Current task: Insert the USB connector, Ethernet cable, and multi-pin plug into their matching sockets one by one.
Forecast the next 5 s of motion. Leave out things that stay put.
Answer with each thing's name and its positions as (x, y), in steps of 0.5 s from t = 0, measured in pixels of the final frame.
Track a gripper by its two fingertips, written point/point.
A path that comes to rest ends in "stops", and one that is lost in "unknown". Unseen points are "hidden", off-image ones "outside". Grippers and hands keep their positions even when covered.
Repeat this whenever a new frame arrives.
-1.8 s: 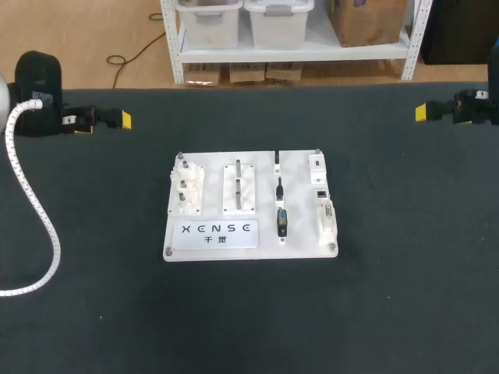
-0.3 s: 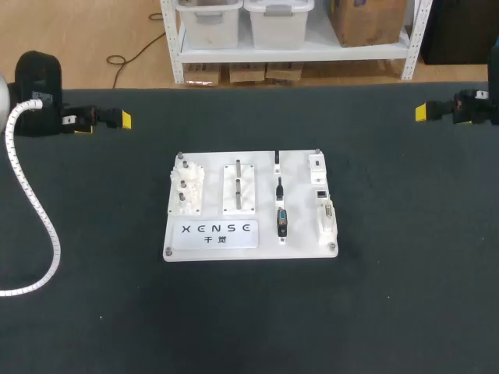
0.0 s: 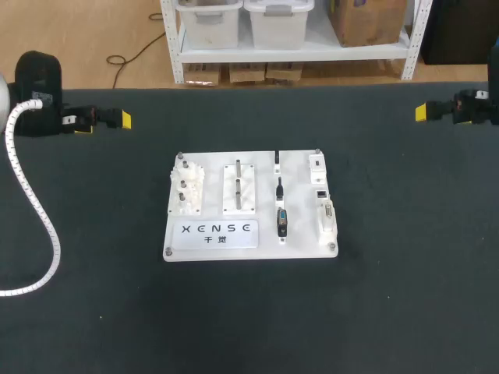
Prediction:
robot's left gripper: (91, 128)/(127, 124) (112, 129)/(144, 141) (141, 142)/(156, 171) (163, 142)/(162, 172) stops
robot's right gripper: (419, 116)/(454, 119) (419, 116)/(454, 119) (419, 116)/(454, 119) (419, 116)/(454, 119) (419, 116)/(454, 119) (419, 116)/(454, 119) (368, 113)/(404, 111) (287, 128)/(330, 133) (262, 153)/(306, 153) (260, 152)/(304, 150) (265, 152)/(309, 153)

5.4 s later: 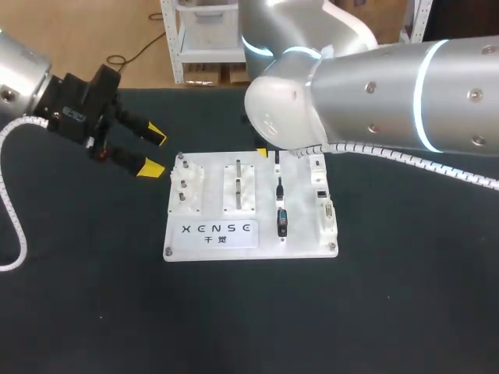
robot's right gripper: (269, 156)/(300, 155) (272, 159)/(293, 159) (274, 161)/(288, 160) (276, 157)/(280, 157) (282, 142)/(286, 142) (314, 151)/(318, 150) (317, 154)/(321, 154) (317, 157)/(321, 157) (320, 160)/(325, 160) (310, 152)/(330, 151) (273, 177)/(320, 174)

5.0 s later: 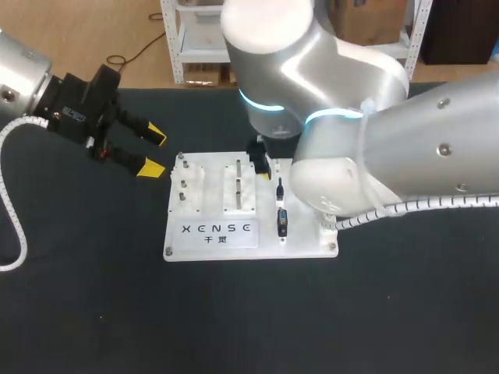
black Ethernet plug: (279, 189) (279, 189) hidden hidden (315, 175) (319, 179) (322, 182) (321, 185) (321, 187) hidden hidden
robot's right gripper: (273, 177)/(320, 174) (274, 194)/(304, 193) (276, 194)/(295, 193) (281, 183)/(288, 182) (314, 178)/(321, 178) (324, 185)/(331, 185) (321, 183)/(327, 183) (323, 188)/(330, 188) (305, 173)/(328, 173) (273, 201)/(322, 200) (261, 221)/(311, 217)

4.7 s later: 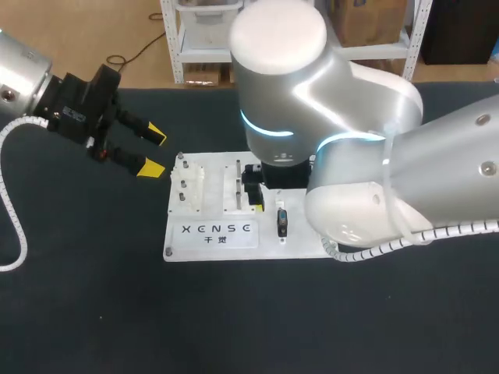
black multi-pin plug with blue label: (282, 223) (282, 223) (282, 223) (282, 223) (282, 222) (282, 222) (299, 201) (317, 196) (327, 198) (330, 201) (331, 201)
robot's right gripper: (267, 208)/(316, 206) (258, 223)/(307, 222) (262, 221)/(311, 221) (264, 218)/(312, 217) (273, 220)/(298, 220) (280, 220)/(289, 220) (293, 197)/(303, 197) (319, 196)/(328, 196) (325, 197)/(334, 196) (328, 201)/(337, 200) (327, 201)/(337, 200)

